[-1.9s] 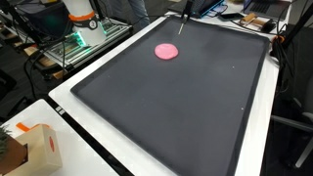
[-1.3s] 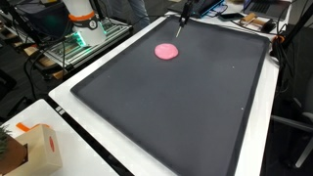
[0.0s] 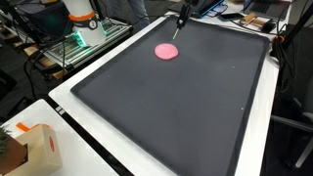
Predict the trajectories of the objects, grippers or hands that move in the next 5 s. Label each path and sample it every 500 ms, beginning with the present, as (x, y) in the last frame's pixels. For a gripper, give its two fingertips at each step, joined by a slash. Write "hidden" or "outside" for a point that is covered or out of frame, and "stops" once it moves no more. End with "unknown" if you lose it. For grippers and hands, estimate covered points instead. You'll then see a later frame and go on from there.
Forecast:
thin metal rod: (176, 34) (178, 34) (179, 33) (178, 26) (177, 18) (176, 11) (176, 6) (176, 8) (173, 17) (170, 28) (169, 39)
gripper: (179, 29)/(180, 29) (182, 29)/(182, 29) (183, 28)/(183, 28) (181, 25)/(182, 24) (178, 15)/(179, 15) (177, 1)/(178, 0) outside outside (175, 6)/(176, 5) (171, 24)/(172, 23) (170, 35)/(171, 34)

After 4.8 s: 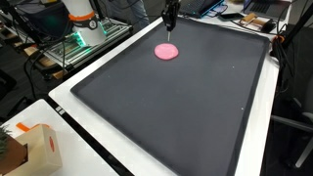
thin metal rod: (169, 37) (169, 43) (169, 45) (169, 46) (169, 47) (169, 47) (170, 45) (170, 39) (171, 33) (170, 21) (169, 14)
gripper: (169, 31)/(171, 30) (169, 39)/(170, 38) (169, 43)/(170, 42) (169, 45)/(170, 43) (169, 45)/(170, 44) (169, 45)/(170, 44) (169, 45)/(170, 43) (171, 40)/(172, 39) (171, 28)/(173, 27) (170, 15)/(171, 13) (170, 8)/(171, 7)

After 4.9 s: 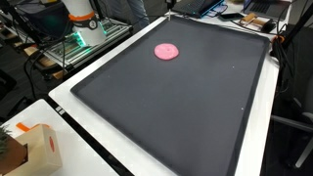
thin metal rod: (169, 15) (170, 13) (172, 12) (168, 20) (165, 28) (162, 39) (161, 45) (162, 49) (163, 51) (164, 50) (166, 49)
gripper: (170, 9)/(171, 8) (170, 6)/(171, 5) (172, 6)/(173, 4) (166, 13)/(168, 11) (163, 28)/(164, 25) (159, 39)/(160, 37) (160, 46)/(161, 43) (159, 50)/(161, 47) (159, 51)/(160, 49) (161, 52)/(162, 49) (164, 50)/(165, 48)

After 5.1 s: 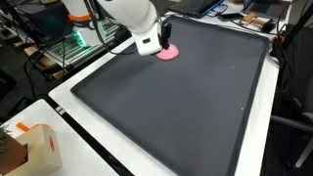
thin metal rod: (167, 48) (168, 42) (169, 35) (169, 32) (169, 30) (170, 29) (172, 26) (174, 23) (178, 24) (179, 28) (180, 30)
gripper: (164, 49)/(166, 46) (167, 41)/(168, 38) (168, 33)/(170, 31) (169, 27)/(170, 26) (170, 25)/(171, 23) (170, 24)/(171, 23) (170, 24)/(172, 23) (175, 19)/(176, 17) (181, 18)/(181, 17) (183, 22)/(183, 22) (184, 25)/(184, 25)

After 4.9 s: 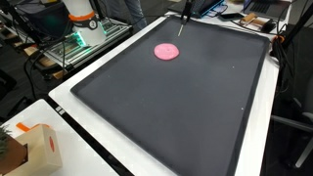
thin metal rod: (180, 30) (180, 32) (180, 33) (180, 34) (180, 36) (182, 34) (184, 31) (185, 28) (184, 24) (184, 21) (181, 22)
gripper: (184, 25)/(184, 25) (183, 26)/(184, 27) (184, 27)/(184, 28) (184, 29)/(185, 29) (184, 31)/(184, 31) (185, 30)/(186, 30) (188, 26)/(188, 26) (188, 22)/(189, 22) (187, 18)/(188, 17) (187, 14)/(187, 13) (186, 15)/(186, 14)

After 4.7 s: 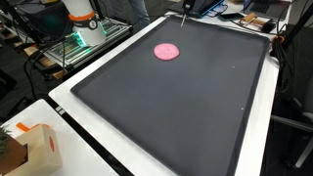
thin metal rod: (183, 21) (180, 24) (176, 27) (172, 30) (167, 35) (165, 40) (164, 42) (163, 44) stops
gripper: (186, 14)/(187, 14) (186, 15)/(186, 14) (181, 19)/(182, 18) (173, 26)/(174, 24) (167, 31)/(168, 30) (164, 36)/(165, 34) (164, 38)/(165, 36) (163, 40)/(164, 38) (164, 42)/(165, 41) stops

